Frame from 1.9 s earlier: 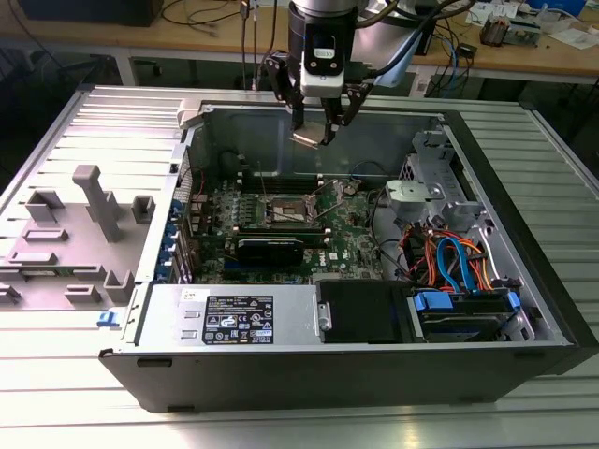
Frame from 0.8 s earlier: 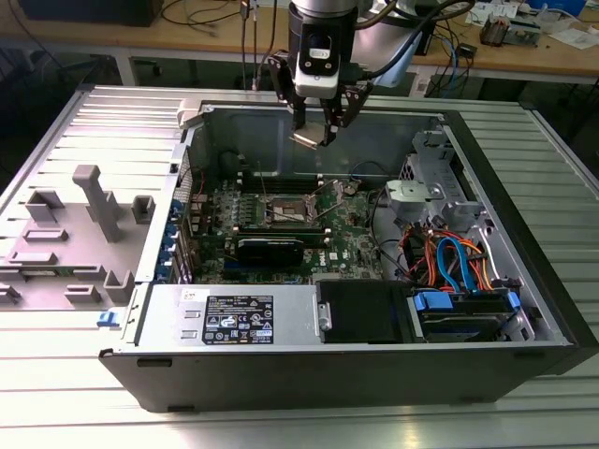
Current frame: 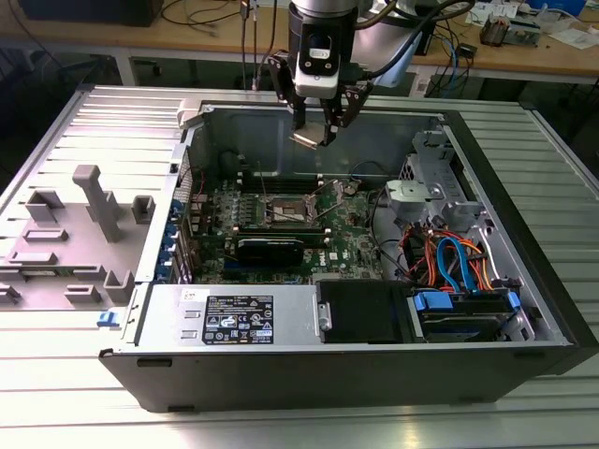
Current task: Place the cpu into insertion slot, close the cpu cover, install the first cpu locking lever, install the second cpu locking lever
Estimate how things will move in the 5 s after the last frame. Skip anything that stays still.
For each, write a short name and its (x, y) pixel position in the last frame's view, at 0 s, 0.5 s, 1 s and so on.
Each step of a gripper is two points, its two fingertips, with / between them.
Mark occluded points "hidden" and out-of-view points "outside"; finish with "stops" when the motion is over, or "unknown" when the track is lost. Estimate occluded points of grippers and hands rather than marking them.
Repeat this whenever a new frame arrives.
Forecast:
gripper: (327, 141)/(301, 129) (327, 141)/(301, 129) (327, 141)/(301, 129) (327, 143)/(302, 130) (327, 143)/(302, 130) (327, 144)/(303, 130) (326, 148)/(305, 132) (326, 149)/(306, 134) stops

